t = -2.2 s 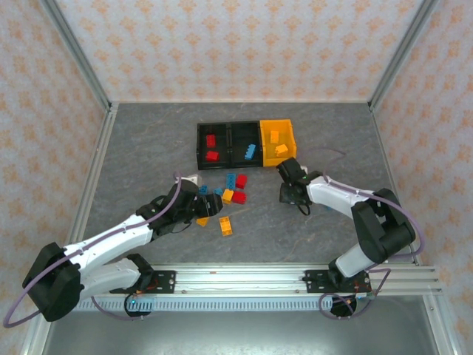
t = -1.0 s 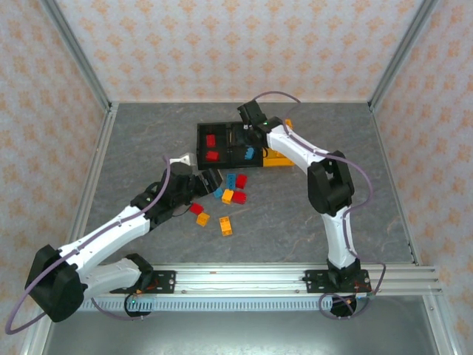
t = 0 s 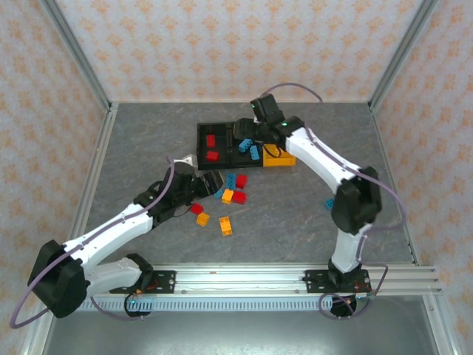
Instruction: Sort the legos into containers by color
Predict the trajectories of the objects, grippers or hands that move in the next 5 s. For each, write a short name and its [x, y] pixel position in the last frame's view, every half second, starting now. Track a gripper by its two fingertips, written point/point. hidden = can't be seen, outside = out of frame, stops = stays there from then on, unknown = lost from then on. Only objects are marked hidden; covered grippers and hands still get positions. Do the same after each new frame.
red lego brick: [241, 180] [241, 180] [241, 180] [241, 181] [245, 182] [251, 183] hidden hidden [209, 149] stops
robot's left gripper: [204, 184]/[219, 178] [209, 184]/[225, 180] [200, 194]/[217, 189] [198, 198]/[214, 193] [197, 202]/[213, 196] [197, 201]/[213, 195] [185, 212]/[200, 203] [180, 217]/[194, 207] [179, 217]/[193, 207] [172, 207]/[188, 197] [170, 211]/[187, 202]
robot's right gripper: [239, 131]/[258, 133] [258, 169]/[276, 171] [244, 178]/[263, 180] [235, 175]/[252, 178] [243, 178]/[256, 179] [250, 179]/[256, 180] [234, 147]/[241, 148] [209, 138]/[215, 138] [202, 139]/[215, 139] [209, 139]/[223, 139] [233, 173]/[250, 171]

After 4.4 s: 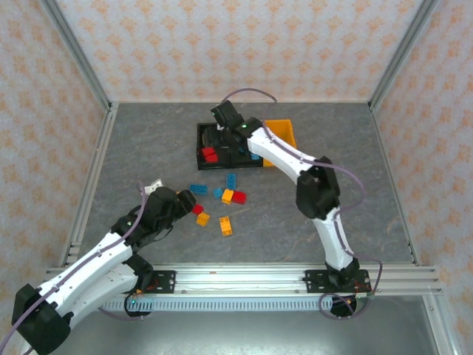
red lego brick: [239, 197] [239, 197] [239, 197] [239, 197] hidden hidden hidden hidden hidden hidden [219, 152]
robot's left gripper: [174, 207]/[190, 197] [170, 210]/[187, 201] [175, 209]/[193, 201] [183, 207]/[200, 200] [183, 208]/[201, 202] [183, 210]/[200, 203] [183, 208]/[200, 201] [185, 204]/[200, 195] [182, 203]/[197, 194] [181, 205]/[196, 196] [179, 205]/[194, 196]
robot's right gripper: [208, 141]/[221, 140] [228, 164]/[244, 163] [244, 188]/[262, 186] [241, 194]/[258, 188] [232, 199]/[247, 191] [228, 206]/[239, 199] [235, 203]/[241, 199] [213, 162]/[220, 159] [208, 141]/[215, 139] [210, 143]/[220, 141] [209, 140]/[223, 137]

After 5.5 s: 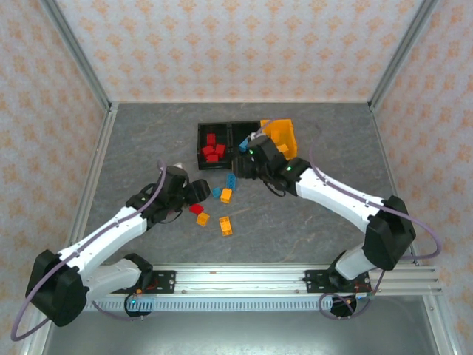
long blue lego brick: [231, 181] [231, 181] [231, 181] [232, 182] hidden hidden [244, 152] [243, 152] [239, 152] stops
robot's left gripper: [189, 195]/[206, 188] [194, 190]/[211, 184] [191, 194]/[208, 188] [190, 195]/[207, 190] [201, 197]/[217, 191] [209, 186]/[225, 179] [205, 187]/[221, 180] [203, 190]/[218, 183] [198, 192]/[214, 185] [186, 199]/[203, 192] [183, 209]/[200, 202]
robot's right gripper: [237, 165]/[256, 163] [232, 177]/[250, 179] [222, 174]/[237, 176] [230, 179]/[236, 180] [243, 169]/[249, 169] [245, 138]/[251, 139] [241, 145]/[247, 146] [238, 147]/[249, 148] [241, 141]/[255, 143] [227, 181]/[245, 181] [220, 197]/[239, 197]

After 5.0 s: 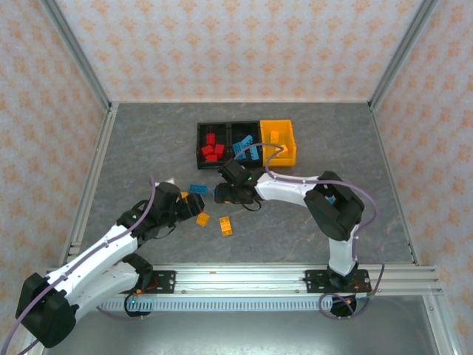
small yellow lego brick: [225, 195] [228, 195] hidden hidden hidden hidden hidden [271, 146] stops
robot's left gripper: [183, 209]/[200, 202] [183, 212]/[200, 204] [185, 210]/[202, 203] [204, 209]/[221, 203] [222, 196]/[238, 191] [219, 197]/[235, 191] [215, 197]/[232, 191] [220, 184]/[239, 183] [247, 186]/[266, 194] [247, 188]/[266, 195] [243, 191]/[262, 198]
robot's right gripper: [220, 197]/[239, 197] [222, 194]/[236, 194] [236, 192]/[242, 191] [260, 161]/[267, 162] [278, 140]/[285, 142] [270, 143]/[277, 146] [267, 141]/[279, 144] [288, 142]/[307, 150] [320, 187]/[337, 202] [325, 197]/[336, 208] [325, 198]/[330, 203]

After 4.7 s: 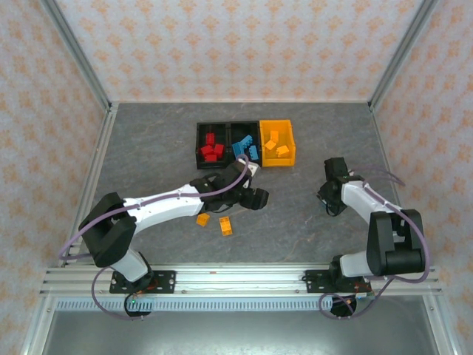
long yellow lego brick: [225, 226] [225, 226] [225, 226] [225, 226] [225, 226] [225, 226] [225, 226] [225, 226] [227, 225] [230, 223] [252, 186]
robot's left gripper: [246, 189]/[265, 196] [235, 193]/[254, 197] [193, 184]/[212, 179] [192, 188]/[210, 180] [191, 191]/[209, 184] [189, 192]/[207, 184] [185, 199]/[203, 191] [175, 228]/[192, 217] [175, 232]/[190, 219] [177, 231]/[192, 219] [197, 214]/[215, 205]
robot's right gripper: [326, 199]/[333, 205] [322, 187]/[327, 192] [282, 151]/[288, 155] [247, 128]/[253, 131] [238, 129]/[244, 132] [235, 128]/[246, 133] [243, 143]/[258, 147] [226, 209]/[242, 205] [220, 225]/[235, 219] [226, 220]/[233, 217] [248, 178]/[256, 178]

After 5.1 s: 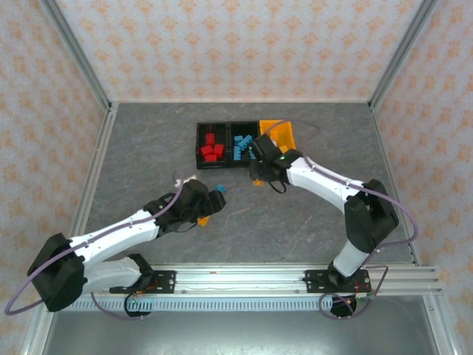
long yellow lego brick: [257, 177] [265, 164] [272, 151] stops
robot's left gripper: [202, 207]/[221, 199] [214, 195]/[232, 188] [214, 195]/[232, 189] [214, 196]/[232, 189] [195, 189]/[215, 181] [198, 182]/[220, 182] [213, 181]/[231, 190] [217, 186]/[227, 192] [221, 188]/[226, 191] [233, 161]/[239, 163] [243, 142]/[249, 143]
robot's right gripper: [255, 172]/[263, 172] [272, 140]/[279, 142] [272, 145]/[279, 146] [268, 144]/[282, 147] [269, 136]/[283, 139] [264, 178]/[279, 179] [263, 191]/[277, 191] [263, 191]/[276, 192] [263, 192]/[276, 193] [267, 191]/[280, 193] [270, 190]/[283, 192]

